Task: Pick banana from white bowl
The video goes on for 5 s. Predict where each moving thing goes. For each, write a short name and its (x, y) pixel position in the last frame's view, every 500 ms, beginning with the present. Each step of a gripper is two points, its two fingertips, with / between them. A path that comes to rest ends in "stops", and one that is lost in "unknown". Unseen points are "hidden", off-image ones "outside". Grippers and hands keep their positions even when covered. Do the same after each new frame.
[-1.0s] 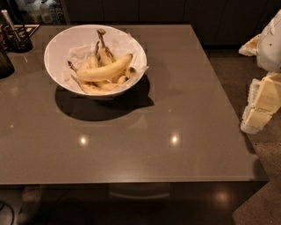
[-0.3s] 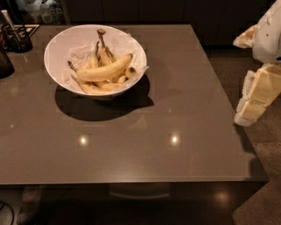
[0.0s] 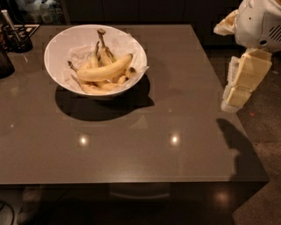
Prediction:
robot gripper: (229, 109)/(215, 31) (213, 101)/(192, 23) (211, 101)/(192, 21) (180, 94)/(162, 25) (155, 86)/(136, 26) (149, 84)/(132, 24) (135, 77)/(119, 20) (118, 70)/(104, 27) (105, 67)/(95, 35) (102, 73)/(93, 44) (102, 78)/(94, 51)

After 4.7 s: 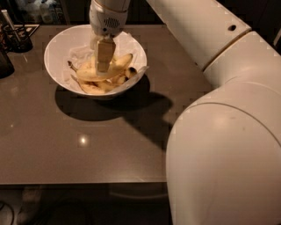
yellow banana: (105, 72) (105, 72) (105, 72) (105, 72) (104, 72) (103, 73) (102, 71) (100, 68) (99, 67) (101, 69) (111, 77)
robot gripper: (101, 74)/(93, 47) (103, 80)/(95, 54) (104, 84)/(97, 59) (104, 85)/(98, 63) (103, 82)/(99, 66) (103, 82)/(100, 68) (102, 80)/(99, 66) (100, 78)/(97, 63) (98, 77)/(96, 62) (99, 80)/(98, 64) (107, 89)/(105, 72)

